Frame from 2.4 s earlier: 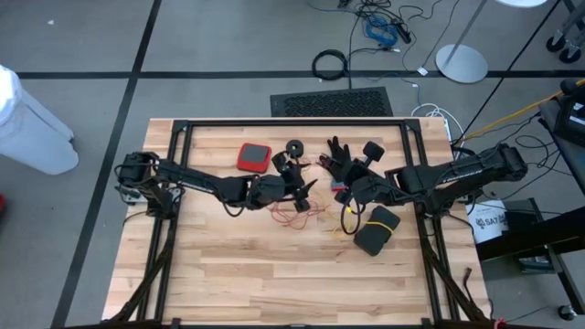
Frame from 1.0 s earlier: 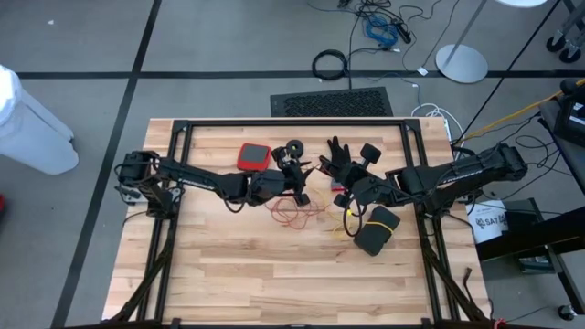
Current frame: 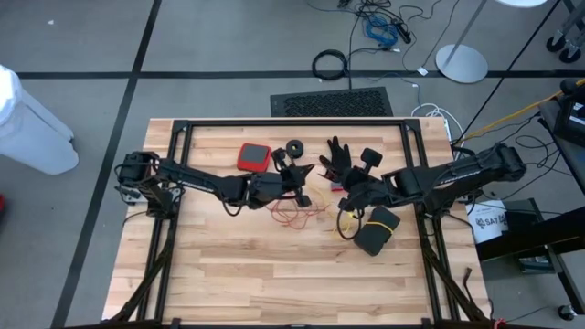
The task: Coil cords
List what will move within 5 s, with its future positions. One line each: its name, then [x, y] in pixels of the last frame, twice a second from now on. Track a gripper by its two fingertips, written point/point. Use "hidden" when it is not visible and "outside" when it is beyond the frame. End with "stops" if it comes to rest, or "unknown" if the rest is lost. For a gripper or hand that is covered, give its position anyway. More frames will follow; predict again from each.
small black spool: [330, 174] [322, 169] [319, 168] [331, 183] [332, 187] [329, 190] [327, 193] [327, 198] [330, 202] [332, 211] [332, 224]
robot's left gripper: [314, 164]/[314, 164] [322, 188]/[322, 188] [310, 173]/[310, 173] [299, 160]/[299, 160] [301, 176]/[301, 176] [306, 205]/[307, 206] [306, 197]/[308, 209] [285, 190]/[290, 202] [290, 209]/[294, 221] [299, 210]/[302, 222] [300, 222]/[302, 235]
robot's right gripper: [340, 171]/[340, 171] [333, 158]/[333, 158] [325, 166]/[325, 166] [341, 183]/[341, 183] [349, 170]/[349, 170] [347, 167]/[347, 167] [334, 187]/[334, 187] [332, 197]/[332, 197] [332, 193]/[332, 193] [335, 204]/[335, 204] [330, 217]/[330, 217]

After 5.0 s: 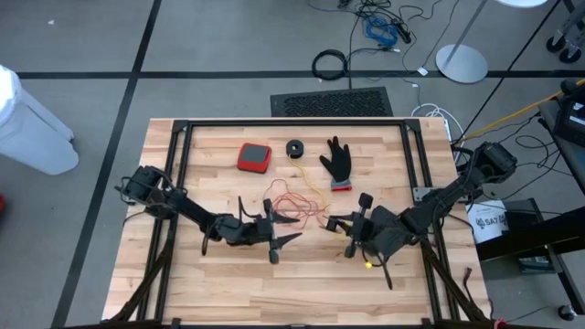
small black spool: [332, 224] [328, 228] [325, 233] [325, 237] [327, 242] [330, 246] [318, 222] [309, 194] [306, 178] [308, 179] [311, 180]
robot's left gripper: [300, 222]/[302, 235] [301, 234]/[301, 247] [299, 230]/[298, 243] [297, 224]/[297, 237] [301, 210]/[302, 223] [300, 222]/[299, 236] [293, 198]/[296, 210] [298, 178]/[301, 189] [301, 160]/[302, 171] [296, 159]/[296, 171] [292, 166]/[291, 178]
robot's right gripper: [330, 217]/[330, 217] [325, 231]/[325, 231] [320, 231]/[320, 231] [317, 229]/[317, 229] [320, 247]/[320, 247] [320, 240]/[320, 240] [313, 212]/[313, 212] [305, 185]/[305, 185] [303, 167]/[303, 167] [304, 174]/[304, 174] [309, 173]/[309, 173]

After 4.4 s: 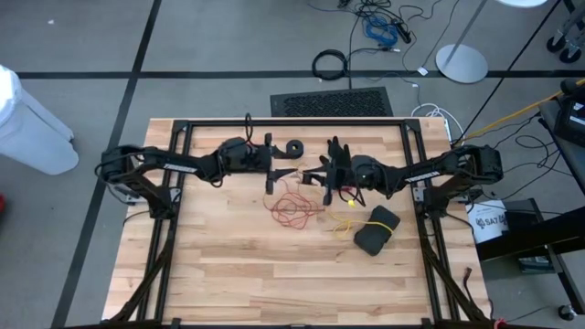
small black spool: [307, 179] [311, 180] [312, 182] [314, 185] [314, 183] [314, 183] [312, 181] [309, 170] [307, 160] stops
robot's left gripper: [297, 158]/[298, 170] [291, 162]/[291, 174] [297, 168]/[296, 181] [306, 171]/[305, 183] [306, 171]/[306, 179] [308, 174]/[308, 179] [310, 174]/[310, 177] [310, 175]/[310, 175] [307, 165]/[307, 165] [300, 148]/[300, 148] [301, 152]/[301, 152]
robot's right gripper: [303, 171]/[303, 171] [307, 172]/[307, 172] [310, 178]/[310, 178] [309, 177]/[309, 177] [309, 176]/[309, 176] [308, 176]/[308, 176] [307, 177]/[307, 177] [307, 175]/[307, 174] [311, 164]/[312, 158] [307, 168]/[308, 164] [302, 167]/[303, 163]

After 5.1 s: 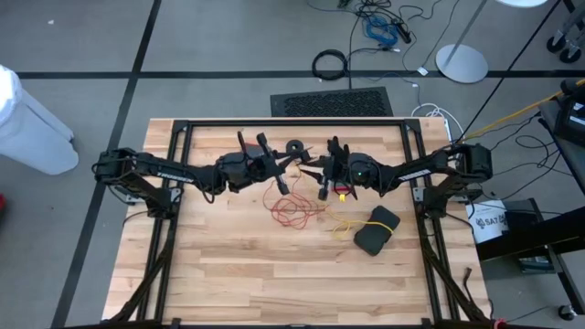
small black spool: [304, 156] [304, 157] [304, 158] [305, 158] [306, 160] [307, 166] stops
robot's right gripper: [301, 168]/[302, 164] [300, 172]/[301, 168] [306, 177]/[307, 173] [302, 177]/[303, 172] [302, 174]/[302, 170] [301, 172]/[302, 168] [303, 167]/[305, 163] [308, 175]/[309, 171] [303, 182]/[303, 177] stops

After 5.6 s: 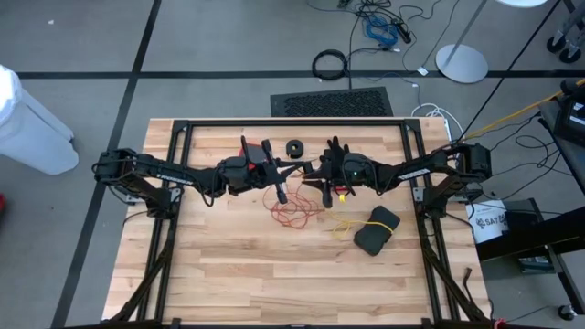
small black spool: [307, 168] [303, 171] [292, 166] [295, 159] [298, 151] [305, 145] [309, 144] [308, 145] [305, 148] [300, 155] [291, 164]
robot's left gripper: [304, 162]/[304, 162] [302, 166]/[302, 166] [293, 161]/[293, 161] [292, 153]/[292, 153] [302, 147]/[302, 147] [302, 136]/[302, 136] [306, 139]/[306, 139] [306, 141]/[306, 141] [302, 142]/[302, 142] [296, 149]/[296, 149] [289, 162]/[289, 162]
robot's right gripper: [302, 181]/[303, 178] [306, 171]/[306, 171] [306, 167]/[306, 167] [301, 170]/[301, 170] [298, 166]/[298, 166] [301, 158]/[301, 158] [298, 162]/[299, 161] stops

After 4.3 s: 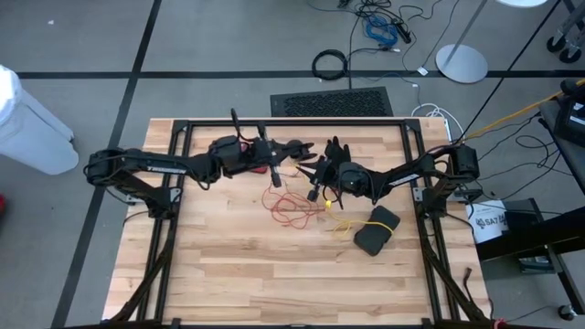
small black spool: [303, 151] [294, 162] [286, 166] [290, 159] [294, 152] [301, 146] [307, 142] [310, 139] [309, 140] [303, 143] [293, 142]
robot's left gripper: [300, 146]/[300, 146] [292, 156]/[292, 156] [285, 161]/[285, 161] [285, 154]/[285, 154] [294, 146]/[294, 146] [301, 141]/[301, 141] [305, 139]/[305, 139] [305, 132]/[305, 132] [306, 135]/[306, 135] [298, 136]/[298, 136] [289, 138]/[289, 138]

